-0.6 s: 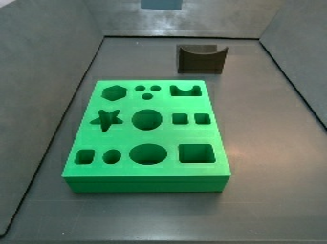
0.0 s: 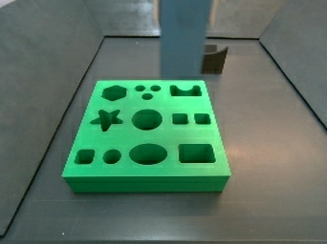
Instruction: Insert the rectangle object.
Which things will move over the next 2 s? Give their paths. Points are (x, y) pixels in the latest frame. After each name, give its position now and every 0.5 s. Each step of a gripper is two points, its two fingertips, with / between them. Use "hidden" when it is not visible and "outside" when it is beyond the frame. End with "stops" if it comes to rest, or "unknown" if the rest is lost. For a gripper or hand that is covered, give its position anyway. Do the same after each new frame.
blue rectangular block: (183, 34) (204, 95) (209, 126) (201, 123) (215, 126)
robot gripper: (157, 24)/(211, 25) (179, 96)/(230, 96) (185, 128)/(232, 129) (177, 125)/(224, 124) (190, 130)/(238, 129)

